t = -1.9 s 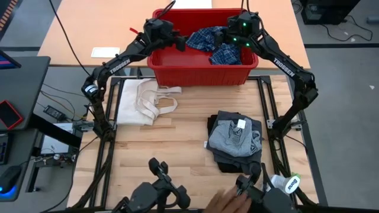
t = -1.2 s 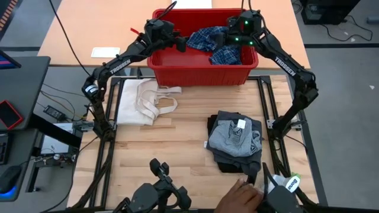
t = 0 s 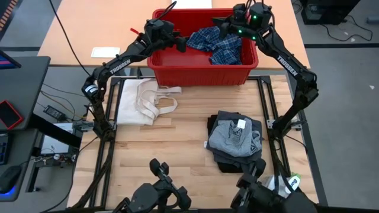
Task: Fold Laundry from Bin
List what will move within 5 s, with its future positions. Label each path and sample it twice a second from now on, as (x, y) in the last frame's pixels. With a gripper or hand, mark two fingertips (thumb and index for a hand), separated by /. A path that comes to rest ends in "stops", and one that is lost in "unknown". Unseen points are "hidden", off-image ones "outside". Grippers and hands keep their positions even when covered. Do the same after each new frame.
hand on the right: outside outside outside outside outside (241, 193)/(251, 180) (228, 172)/(238, 160) (229, 167)/(239, 155) (231, 168)/(239, 155) (237, 168)/(239, 155) (240, 166)/(245, 155)
robot's left gripper: (181, 33)/(189, 37) (183, 30)/(191, 31) (187, 30)/(195, 32) (193, 33)/(201, 35) (192, 30)/(198, 31) (191, 30)/(195, 32) (168, 30)/(174, 34) (171, 36)/(176, 39) (169, 36)/(175, 39) (165, 32)/(171, 35) (155, 24)/(161, 27)
robot's right gripper: (212, 19)/(212, 19) (211, 20)/(212, 19) (210, 26)/(210, 26) (210, 26)/(211, 25) (212, 19)/(212, 18) (213, 12)/(214, 12) (207, 32)/(210, 30) (214, 46)/(225, 39) (215, 56)/(224, 50) (221, 53)/(223, 52) (221, 36)/(221, 35)

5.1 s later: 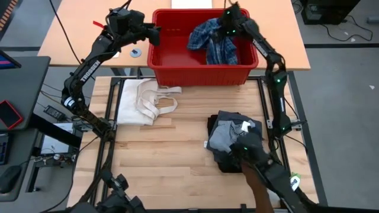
blue plaid shirt: (214, 40) (207, 31) (195, 49) (191, 92) (188, 131) (183, 138) (178, 144) (178, 144) (177, 144) (176, 147) (173, 146)
hand on the right: (241, 165)/(246, 155) (247, 197)/(255, 185) outside outside outside outside outside outside outside outside outside
robot's left gripper: (155, 24)/(161, 28) (152, 22)/(158, 26) (152, 24)/(157, 30) (157, 49)/(163, 59) (160, 92)/(165, 103) (155, 112)/(159, 122) (154, 136)/(155, 146) (158, 150)/(158, 159) (164, 143)/(165, 153) (164, 149)/(165, 156) (163, 144)/(163, 145)
robot's right gripper: (220, 31)/(221, 31) (215, 14)/(216, 13) (205, 31)/(205, 30) (190, 69)/(190, 68) (183, 107)/(183, 105) (171, 131)/(173, 128) (180, 120)/(185, 115) (179, 115)/(184, 110) (179, 117)/(183, 112) (178, 118)/(183, 113) (177, 117)/(181, 111)

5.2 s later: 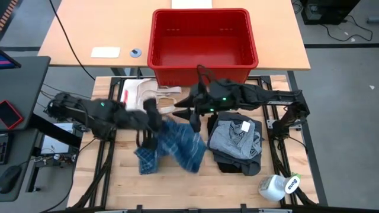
blue plaid shirt: (172, 144) (175, 120) (175, 118) (175, 116) (175, 116) (176, 117) (177, 118) (180, 113) (185, 105) (187, 99) (188, 101)
robot's left gripper: (169, 126)/(169, 127) (166, 87)/(166, 88) (168, 86)/(168, 87) (168, 80)/(168, 81) (168, 80)/(169, 81) (169, 85)/(169, 86) (169, 71)/(169, 77) (151, 66)/(150, 75) (170, 91)/(168, 101) (180, 79)/(177, 93) (185, 61)/(183, 76)
robot's right gripper: (174, 114)/(176, 106) (180, 105)/(184, 95) (179, 107)/(186, 90) (178, 107)/(184, 89) (175, 101)/(180, 85) (180, 90)/(181, 87) (179, 96)/(179, 95) (190, 83)/(191, 82) (198, 69)/(198, 69) (202, 62)/(202, 61) (202, 63)/(202, 63)

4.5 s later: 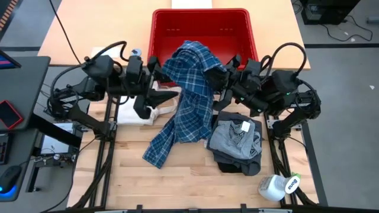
blue plaid shirt: (187, 99) (188, 101) (185, 102) (178, 104) (171, 105) (169, 105) (167, 105) (162, 104) (159, 97) (170, 93) (188, 93)
robot's left gripper: (180, 79)/(177, 93) (185, 61)/(183, 76) (171, 61)/(171, 62) (164, 70)/(164, 71) (161, 71)/(161, 71) (158, 71)/(158, 72) (149, 70)/(149, 71) (135, 91)/(135, 92) (98, 62)/(98, 63) (126, 47)/(126, 49) (134, 62)/(132, 76)
robot's right gripper: (202, 62)/(202, 61) (202, 63)/(202, 63) (197, 80)/(199, 74) (185, 83)/(193, 69) (189, 94)/(198, 79) (180, 102)/(192, 84) (183, 101)/(196, 85) (181, 95)/(184, 89) (207, 72)/(207, 71) (211, 65)/(211, 65) (215, 52)/(215, 52)

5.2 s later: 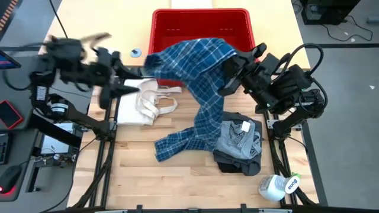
blue plaid shirt: (196, 93) (203, 86) (201, 86) (201, 88) (192, 89) (186, 86) (187, 75) (188, 68) (191, 76) (206, 91) (207, 100)
robot's left gripper: (140, 78)/(139, 90) (171, 108)/(170, 117) (185, 115)/(185, 122) (192, 119)/(191, 126) (184, 108)/(184, 108) (141, 77)/(141, 77) (133, 42)/(133, 42) (110, 31)/(110, 31) (111, 47)/(111, 47) (139, 68)/(139, 68) (154, 82)/(154, 82)
robot's right gripper: (222, 42)/(222, 42) (228, 26)/(228, 26) (223, 27)/(224, 26) (220, 30)/(220, 30) (219, 36)/(219, 36) (247, 36)/(247, 35) (277, 14)/(277, 13) (308, 32)/(308, 31) (314, 24)/(314, 24) (313, 29)/(313, 28) (247, 26)/(247, 25)

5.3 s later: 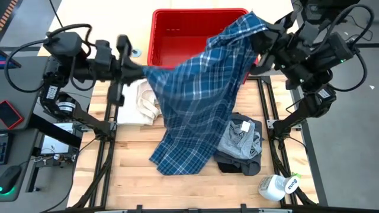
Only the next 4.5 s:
blue plaid shirt: (202, 96) (197, 75) (193, 54) (187, 36) (192, 39) (199, 46) (201, 49) (203, 59) (204, 93) (204, 127)
robot's left gripper: (154, 74)/(154, 75) (158, 20)/(158, 21) outside outside outside outside outside (167, 10)/(167, 10) (159, 63)/(159, 63) (125, 122)/(124, 122)
robot's right gripper: (248, 16)/(248, 16) outside outside outside outside outside outside outside (271, 28)/(271, 28) (278, 87)/(277, 86)

